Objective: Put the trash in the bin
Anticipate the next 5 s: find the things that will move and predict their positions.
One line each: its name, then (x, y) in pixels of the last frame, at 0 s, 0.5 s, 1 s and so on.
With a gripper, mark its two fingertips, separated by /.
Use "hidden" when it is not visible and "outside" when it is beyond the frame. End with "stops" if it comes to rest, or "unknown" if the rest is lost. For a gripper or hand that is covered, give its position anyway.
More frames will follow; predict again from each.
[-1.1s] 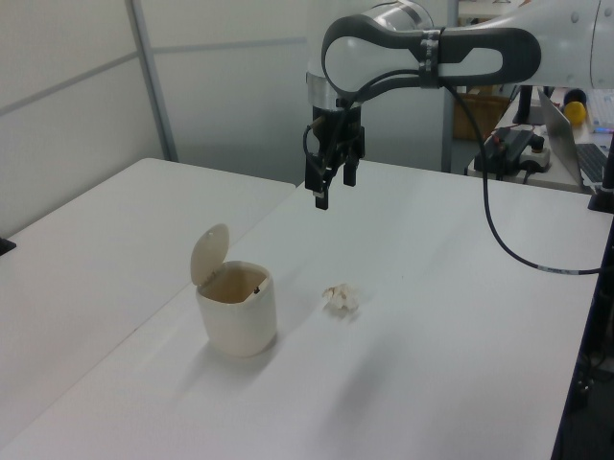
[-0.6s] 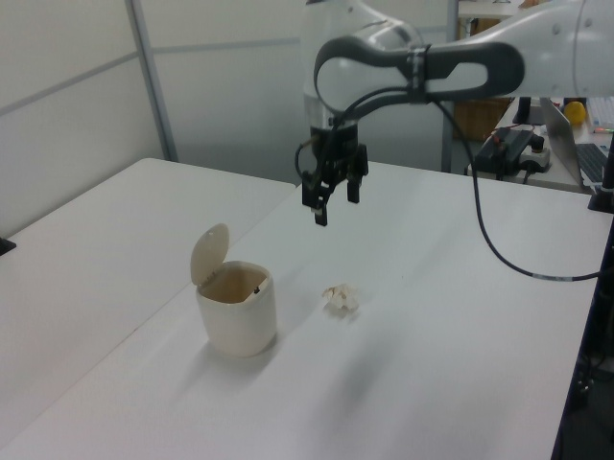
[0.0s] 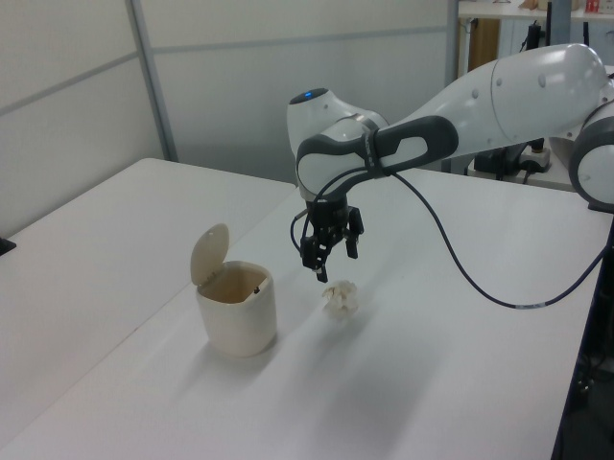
crumpled white paper: (341, 297) (341, 297) (338, 294) (310, 263) (268, 256) (244, 263) hidden hidden hidden hidden hidden
gripper: (353, 258)/(325, 280) (360, 279)/(334, 303) (352, 287)/(338, 300) (324, 247)/(313, 257) (277, 246)/(266, 257) (254, 255)/(240, 272) (264, 251)/(240, 278) (322, 223)/(297, 250) (356, 187)/(329, 212) (355, 192)/(328, 215) (355, 194)/(327, 217)

